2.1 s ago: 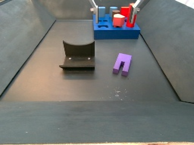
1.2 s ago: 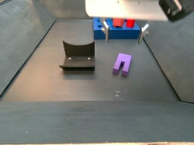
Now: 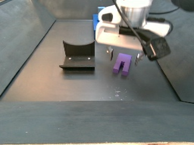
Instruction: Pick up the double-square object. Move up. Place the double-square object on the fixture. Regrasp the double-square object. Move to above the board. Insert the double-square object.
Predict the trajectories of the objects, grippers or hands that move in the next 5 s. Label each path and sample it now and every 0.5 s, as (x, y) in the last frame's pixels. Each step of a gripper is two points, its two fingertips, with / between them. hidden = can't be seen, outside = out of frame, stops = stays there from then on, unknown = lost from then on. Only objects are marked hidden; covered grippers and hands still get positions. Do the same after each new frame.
purple double-square block: (122, 64) (123, 64) (124, 64) (125, 63) (126, 61) (127, 50) (129, 40) (132, 25) (127, 17) (117, 13) (106, 9)
gripper: (112, 61)/(134, 65) (116, 68)/(130, 71) (118, 68)/(128, 70) (117, 68)/(127, 70) (119, 66)/(129, 68) (120, 55)/(131, 57) (121, 44)/(133, 47) (125, 28)/(137, 31) (118, 18)/(130, 19) (107, 14)/(118, 14) (99, 13)/(110, 13)

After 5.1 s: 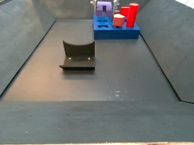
purple double-square block: (104, 8) (97, 9) (90, 10) (83, 14) (81, 25) (79, 36) (77, 49) (77, 51) stops
gripper: (98, 13)/(108, 14) (90, 15)/(102, 15) (83, 19)/(96, 18) (75, 19)/(88, 18) (72, 25)/(84, 25) (73, 44)/(84, 44) (73, 57)/(83, 57) (65, 52)/(88, 52) (62, 37)/(87, 36) (61, 16)/(87, 15) (63, 5)/(88, 3)

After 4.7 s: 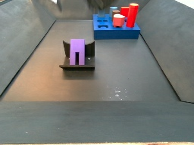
purple double-square block: (77, 52) (77, 52) (77, 52) (77, 52) (77, 52) (77, 52) (77, 52) (77, 52) (77, 52) (79, 51) (78, 41)
gripper: (62, 6)/(88, 4) (63, 5)/(88, 3) (63, 7)/(89, 4) (63, 6)/(90, 4) (63, 4)/(91, 3) (63, 4)/(90, 2) (66, 19)/(92, 17) (69, 36)/(92, 34) (70, 48)/(92, 46) (69, 50)/(91, 47) (73, 36)/(83, 36)

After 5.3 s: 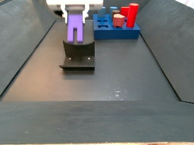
purple double-square block: (75, 27) (74, 8) (75, 0) hidden hidden hidden hidden (104, 1) (104, 6) (104, 10) (104, 11)
gripper: (71, 22)/(81, 22) (69, 0)/(80, 0) outside outside outside outside outside outside (100, 3)/(107, 3) (101, 7)/(108, 6) (100, 7)/(107, 7)

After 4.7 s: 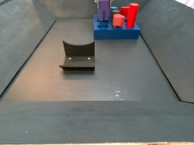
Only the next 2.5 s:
purple double-square block: (104, 11) (103, 11) (101, 11) (102, 12) (103, 14) (103, 16)
gripper: (100, 7)/(107, 7) (100, 7)/(107, 7) (97, 8)/(104, 7) (99, 9)/(106, 8) (100, 13)/(106, 13) (100, 14)/(107, 13)

